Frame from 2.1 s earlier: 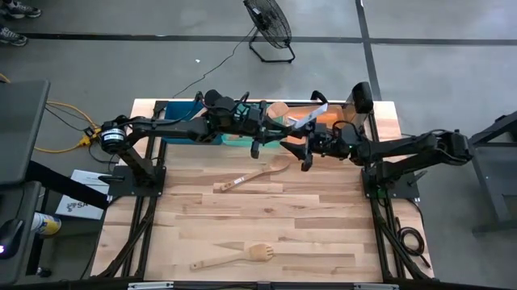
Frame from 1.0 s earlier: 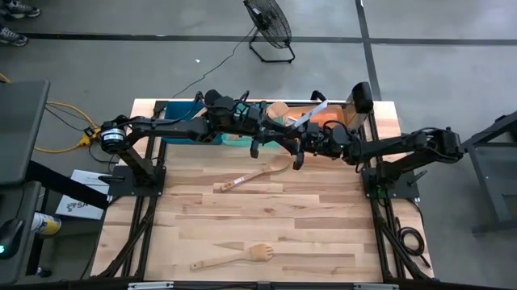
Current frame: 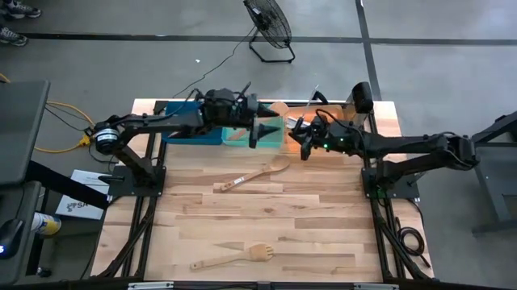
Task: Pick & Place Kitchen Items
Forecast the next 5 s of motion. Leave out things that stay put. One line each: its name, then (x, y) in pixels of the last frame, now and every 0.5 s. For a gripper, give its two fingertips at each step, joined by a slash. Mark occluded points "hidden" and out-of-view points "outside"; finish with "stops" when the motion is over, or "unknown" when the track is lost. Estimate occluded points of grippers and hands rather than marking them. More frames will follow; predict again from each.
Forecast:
black-handled knife: (305, 112) (316, 107) (323, 111) (320, 118) (317, 123) (314, 127) stops
robot's left gripper: (280, 114)/(281, 127) (263, 103)/(265, 115) (263, 103)/(265, 116) (263, 103)/(265, 115) (262, 103)/(265, 115) (262, 103)/(265, 115) (262, 103)/(265, 115) (260, 107)/(263, 119) (255, 123)/(258, 135) (253, 144)/(255, 157) (257, 155)/(262, 166)
robot's right gripper: (288, 133)/(289, 130) (310, 126)/(312, 124) (330, 128)/(333, 125) (333, 139)/(335, 136) (334, 139)/(336, 136) (335, 141)/(338, 137) (333, 143)/(337, 137) (327, 137)/(335, 129) (323, 125)/(333, 119) (327, 124)/(335, 116) (326, 135)/(330, 125)

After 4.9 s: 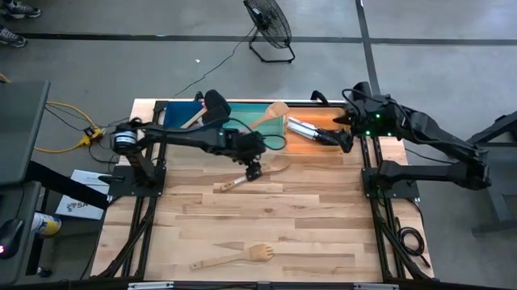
wooden spoon: (256, 173) (256, 173) (256, 173) (256, 173) (255, 172) (253, 175) (255, 181) (265, 169) (273, 155) (277, 133) (273, 117)
robot's left gripper: (256, 154)/(260, 166) (256, 162)/(262, 172) (254, 165)/(259, 176) (250, 169)/(254, 179) (247, 172)/(250, 178) (246, 179)/(247, 182) (250, 184)/(251, 186) (258, 174)/(259, 177) (266, 158)/(267, 161) (271, 134)/(273, 137) (267, 118)/(269, 121)
robot's right gripper: (326, 131)/(332, 121) (331, 150)/(331, 138) (333, 154)/(333, 142) (333, 153)/(333, 141) (333, 152)/(333, 140) (333, 151)/(333, 140) (333, 151)/(333, 140) (333, 150)/(333, 139) (333, 150)/(333, 139) (332, 149)/(333, 138) (331, 145)/(333, 135)

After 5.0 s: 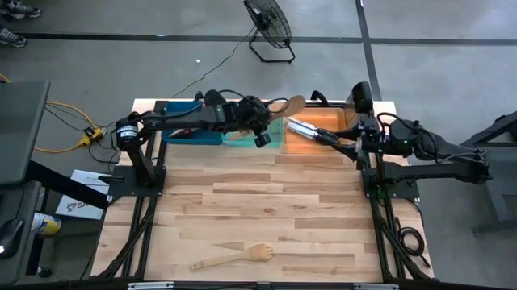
wooden spoon: (273, 117) (265, 116) (261, 116) (258, 117) (258, 120) (258, 120) stops
robot's left gripper: (267, 118)/(269, 121) (257, 115)/(258, 118) (253, 118)/(255, 121) (248, 118)/(250, 120) (249, 120)/(250, 122) (248, 120)/(250, 123) (249, 122)/(251, 125) (247, 122)/(250, 126) (247, 117)/(251, 125) (250, 126)/(254, 135) (245, 160)/(248, 170)

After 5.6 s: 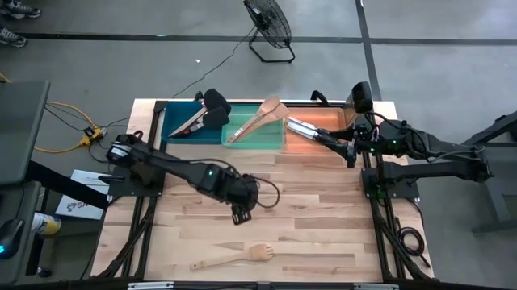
wooden fork: (233, 258) (233, 258) (233, 258) (233, 258) (233, 258) (233, 258) (233, 258) (233, 256) (234, 253) (237, 250) (248, 233)
robot's left gripper: (244, 191)/(247, 202) (232, 222)/(234, 233) (217, 243)/(218, 255) (204, 258)/(204, 270) (214, 257)/(212, 277) (212, 252)/(210, 271) (210, 252)/(211, 270) (208, 253)/(208, 264) (209, 256)/(209, 261) (215, 252)/(215, 257) (226, 240)/(227, 245)

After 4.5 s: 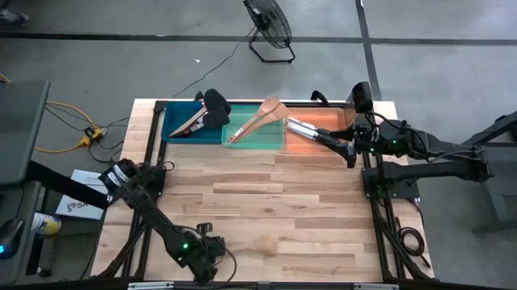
wooden fork: (237, 250) (249, 232) (261, 188) (268, 152) (268, 125) (264, 113) (261, 117) (259, 119) (258, 120) (258, 122) (258, 130)
robot's left gripper: (216, 251)/(216, 255) (227, 239)/(228, 243) (241, 202)/(243, 206) (250, 170)/(252, 173) (250, 138)/(253, 141) (244, 123)/(246, 127) (244, 127)/(245, 131) (242, 129)/(244, 132) (239, 131)/(241, 134) (239, 132)/(244, 140) (261, 138)/(265, 146)

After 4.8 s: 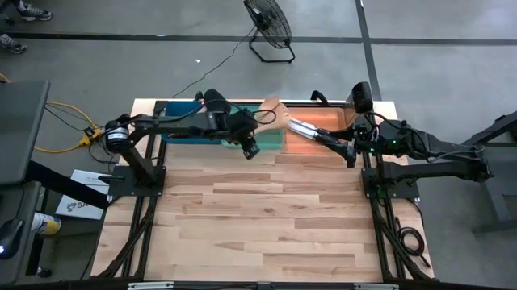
robot's left gripper: (249, 134)/(254, 142) (267, 143)/(270, 152) (242, 150)/(244, 159) (217, 155)/(217, 164) (211, 158)/(211, 167) (207, 160)/(207, 169) stops
robot's right gripper: (325, 143)/(328, 134) (325, 144)/(328, 134) (325, 144)/(329, 134) (325, 144)/(329, 134) (325, 144)/(329, 134) (325, 144)/(329, 134) (325, 144)/(329, 134) (325, 144)/(329, 134) (326, 143)/(330, 134) (340, 136)/(342, 126) (332, 162)/(328, 151)

